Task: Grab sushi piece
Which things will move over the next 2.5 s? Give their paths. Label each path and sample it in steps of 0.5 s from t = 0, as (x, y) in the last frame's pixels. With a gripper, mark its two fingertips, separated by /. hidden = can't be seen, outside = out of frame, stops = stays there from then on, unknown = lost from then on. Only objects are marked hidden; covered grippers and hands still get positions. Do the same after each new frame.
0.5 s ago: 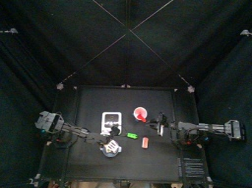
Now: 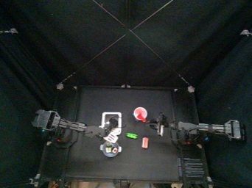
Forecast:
white slotted spatula: (109, 137) (112, 128) (115, 126) (113, 125) stops
robot's left gripper: (108, 133)/(115, 139) (108, 126)/(116, 130) (112, 124)/(120, 127) (110, 124)/(118, 127) stops

